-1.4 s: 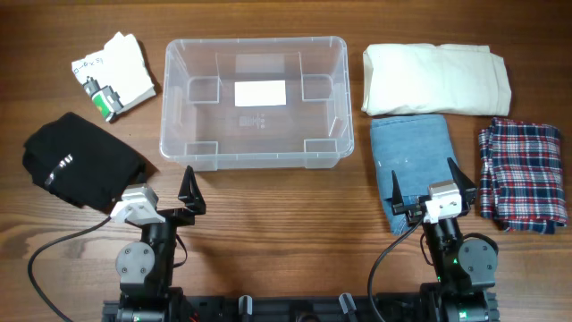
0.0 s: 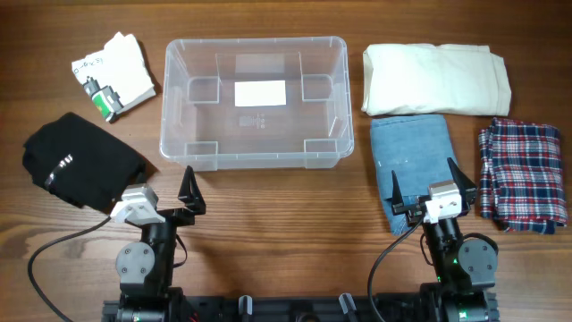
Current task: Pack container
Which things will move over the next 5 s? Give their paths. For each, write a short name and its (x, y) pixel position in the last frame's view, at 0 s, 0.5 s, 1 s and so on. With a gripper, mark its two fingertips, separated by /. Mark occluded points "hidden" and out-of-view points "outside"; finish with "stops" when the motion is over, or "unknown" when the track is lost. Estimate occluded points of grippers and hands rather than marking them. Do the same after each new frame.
robot's right gripper: (396, 171)/(447, 159) (396, 171)/(447, 159) (395, 170)/(447, 157) (418, 160)/(473, 150) (441, 65)/(490, 79) (481, 15)/(519, 41) (481, 54)/(503, 88) (443, 85)/(461, 121) (437, 89)/(449, 127) (436, 90)/(447, 124) (438, 97)/(442, 110)

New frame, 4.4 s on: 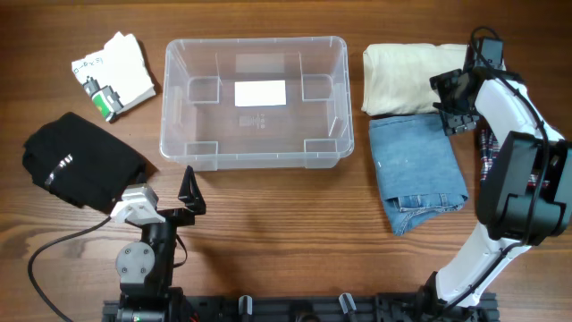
cream folded cloth: (436, 80) (436, 79) (437, 78) (441, 74) (442, 78) (441, 84) (441, 84) (440, 83) (447, 68) (458, 45) (387, 44)
robot's right gripper: (436, 91)/(447, 124) (437, 93)/(444, 117) (441, 100)/(441, 101) (454, 75)/(455, 76) (455, 86)/(458, 92) (446, 93)/(460, 121) (438, 100)/(451, 130) (439, 102)/(439, 103) (451, 75)/(452, 77) (466, 34)/(467, 36) (401, 12)/(402, 13)

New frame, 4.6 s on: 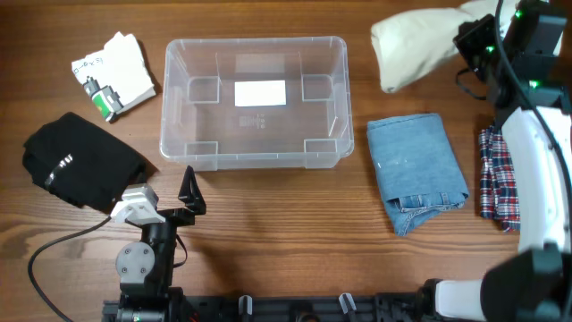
cream folded cloth: (460, 40) (368, 45) (292, 50) (280, 58) (268, 65) (266, 84) (265, 102) (265, 109) stops
robot's right gripper: (464, 26)/(465, 28) (373, 16)/(375, 18) (281, 40)/(282, 41) (267, 54)/(268, 56) (260, 61)/(261, 63) (251, 65)/(253, 67) (239, 53)/(262, 77) (236, 64)/(261, 76) (317, 50)/(350, 60) (349, 77)/(350, 77) (343, 106)/(343, 106)

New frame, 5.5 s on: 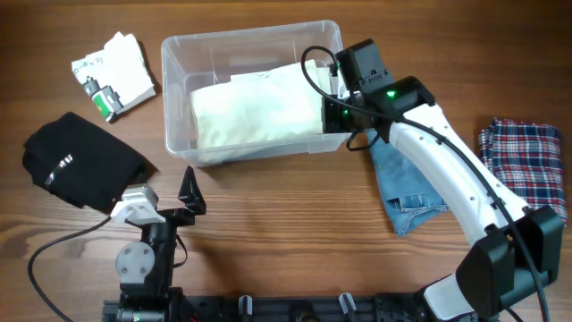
robot's right gripper: (331, 117)/(331, 117) (338, 128)/(338, 128) (339, 130)/(339, 130) (339, 133)/(339, 133) (335, 128)/(336, 128) (339, 134)/(340, 134) (336, 122)/(339, 122) (419, 110)/(440, 122) (455, 142)/(479, 185) (439, 194)/(460, 233) (434, 199)/(453, 237)

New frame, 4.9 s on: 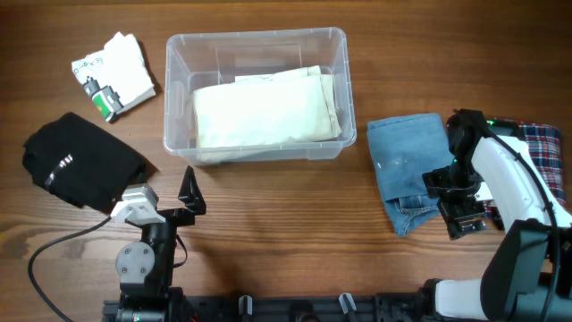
folded blue jeans: (416, 170) (416, 170) (416, 170) (416, 170) (416, 170) (416, 170) (415, 168) (415, 168) (413, 166) (410, 162) (407, 151)
robot's right gripper: (435, 199)/(453, 238) (433, 200)/(455, 238) (449, 175)/(470, 220) (433, 182)/(456, 223) (424, 183)/(446, 222) (418, 182)/(439, 220) (416, 180)/(435, 217) (416, 181)/(430, 211) (415, 182)/(428, 208) (417, 186)/(420, 193) (411, 173)/(415, 180)

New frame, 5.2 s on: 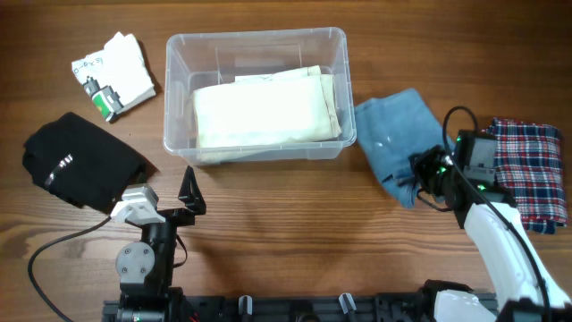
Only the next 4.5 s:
folded blue jeans: (407, 145) (425, 101) (390, 48) (356, 49) (325, 63) (302, 75) (301, 84) (300, 94) stops
robot's right gripper: (415, 157)/(419, 164) (432, 118)/(436, 125) (398, 61)/(403, 68) (307, 76)/(311, 83) (306, 83)/(308, 90) (308, 92)/(310, 100) (307, 100)/(310, 108) (302, 88)/(310, 120) (299, 85)/(309, 120) (305, 77)/(321, 104)

